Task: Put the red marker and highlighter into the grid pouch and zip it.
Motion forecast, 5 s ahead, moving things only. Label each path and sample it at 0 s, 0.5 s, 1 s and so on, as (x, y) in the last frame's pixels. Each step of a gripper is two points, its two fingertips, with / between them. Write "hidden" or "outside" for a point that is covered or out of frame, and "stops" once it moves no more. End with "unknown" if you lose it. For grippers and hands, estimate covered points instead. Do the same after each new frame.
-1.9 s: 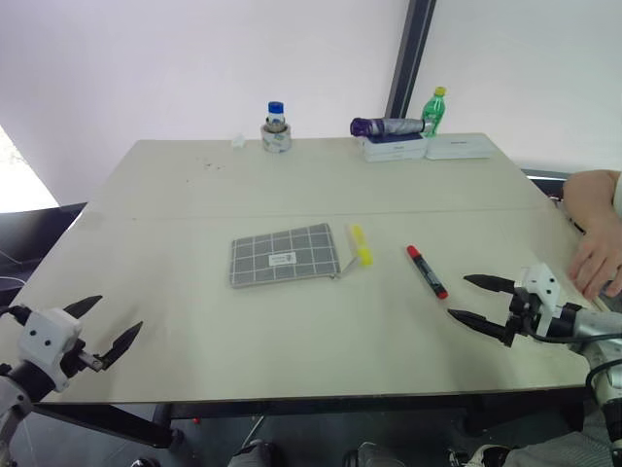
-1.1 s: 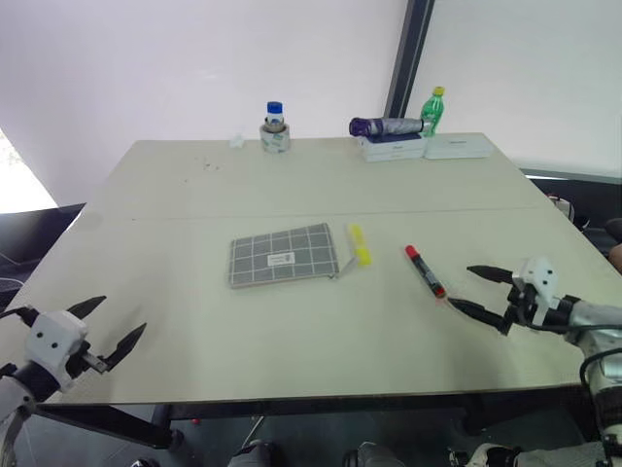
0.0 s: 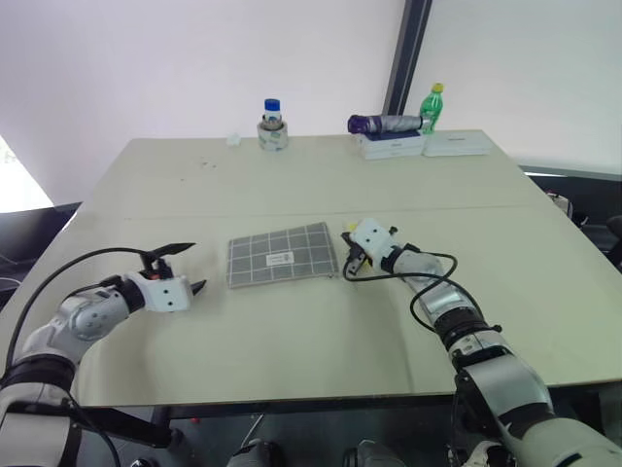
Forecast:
gray grid pouch: (282, 255) (272, 257) (268, 260) (263, 265) (259, 270) (264, 270) (269, 270) (280, 262) (288, 262) (277, 259) (265, 256)
left gripper: (196, 243)/(207, 280) (219, 243)/(224, 281) (223, 251)/(223, 290) (216, 268)/(215, 293) (209, 284)/(207, 296) (218, 285)/(217, 296) (224, 285)/(224, 296) (239, 286)/(240, 296) (245, 279)/(247, 288) (234, 275)/(237, 285) (224, 272)/(227, 281)
right gripper: (345, 233)/(341, 235) (324, 245)/(326, 253) (325, 245)/(326, 255) (344, 232)/(334, 252) (363, 218)/(341, 249) (335, 269)/(317, 297) (312, 287)/(304, 296) (264, 290)/(258, 296) (253, 298)/(248, 305) (295, 276)/(282, 286) (337, 254)/(316, 267)

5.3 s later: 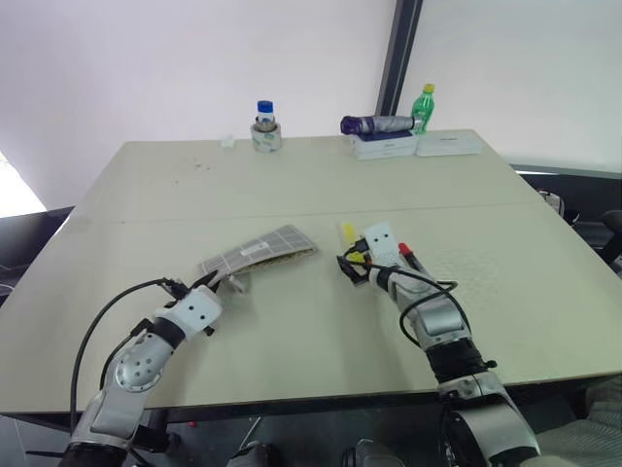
gray grid pouch: (259, 254) (263, 251) (268, 247) (272, 246) (274, 250) (277, 254) (284, 258) (288, 261) (293, 264) (296, 266) (300, 265)
yellow highlighter: (353, 243) (341, 252) (327, 262) (318, 271) (318, 272) (318, 273) (315, 272) (313, 273) (311, 275) (310, 275) hidden
left gripper: (218, 270)/(221, 279) (222, 269)/(226, 278) (228, 267)/(231, 276) (232, 266)/(235, 276) (233, 267)/(236, 277) (235, 269)/(238, 278) (242, 270)/(243, 280) (246, 271)/(246, 282) (249, 272)/(249, 283) (253, 272)/(252, 283) (257, 271)/(256, 283)
right gripper: (362, 240)/(336, 256) (351, 249)/(333, 264) (340, 260)/(328, 275) (332, 270)/(326, 284) (332, 270)/(326, 284) (332, 270)/(326, 284) (331, 267)/(325, 284) (336, 272)/(331, 300) (341, 276)/(337, 316) (378, 271)/(365, 306) (449, 257)/(416, 270)

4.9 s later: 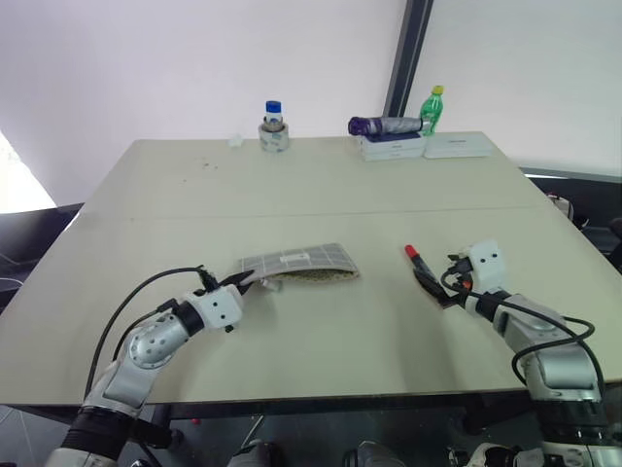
gray grid pouch: (298, 265) (302, 265) (303, 265) (308, 263) (309, 269) (313, 266) (327, 268) (335, 269) (336, 269) (335, 270) (325, 274)
red and black marker: (427, 271) (399, 275) (364, 280) (332, 278) (311, 275) (314, 273) hidden hidden hidden hidden hidden
left gripper: (255, 270)/(254, 282) (258, 271)/(257, 283) (260, 271)/(259, 282) (266, 270)/(264, 283) (274, 274)/(271, 287) (272, 273)/(271, 284) (286, 268)/(285, 278) (294, 260)/(292, 271) (294, 262)/(292, 272) (292, 266)/(290, 277) (280, 274)/(277, 286)
right gripper: (447, 256)/(413, 270) (416, 264)/(393, 277) (375, 273)/(363, 285) (337, 274)/(334, 284) (312, 271)/(308, 283) (359, 267)/(351, 296) (332, 310)/(321, 331) (301, 276)/(286, 293) (298, 276)/(286, 286) (304, 281)/(299, 284) (356, 299)/(350, 304)

